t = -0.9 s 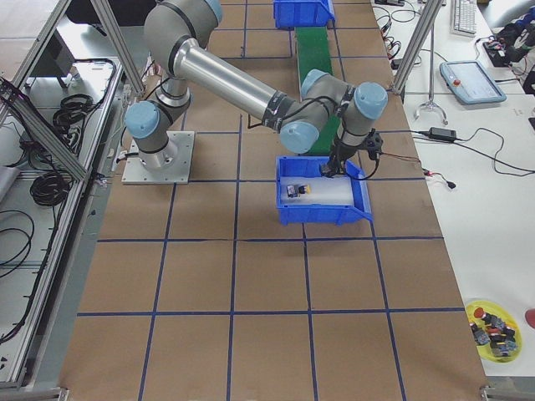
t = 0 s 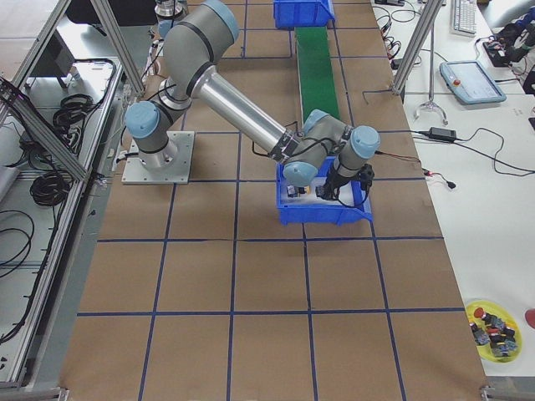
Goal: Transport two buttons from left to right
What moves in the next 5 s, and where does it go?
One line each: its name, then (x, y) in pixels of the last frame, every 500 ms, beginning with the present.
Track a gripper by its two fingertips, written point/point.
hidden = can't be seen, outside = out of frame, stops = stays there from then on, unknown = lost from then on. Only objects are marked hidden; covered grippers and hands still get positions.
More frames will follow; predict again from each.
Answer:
robot's right gripper: (326, 189)/(326, 199) (328, 189)/(328, 198) (332, 187)/(332, 200) (337, 175)/(339, 196) (341, 150)/(344, 171) (323, 87)/(324, 106) (301, 49)/(303, 65) (282, 49)/(284, 64) (278, 52)/(279, 68) (277, 52)/(278, 68) (273, 54)/(274, 70)

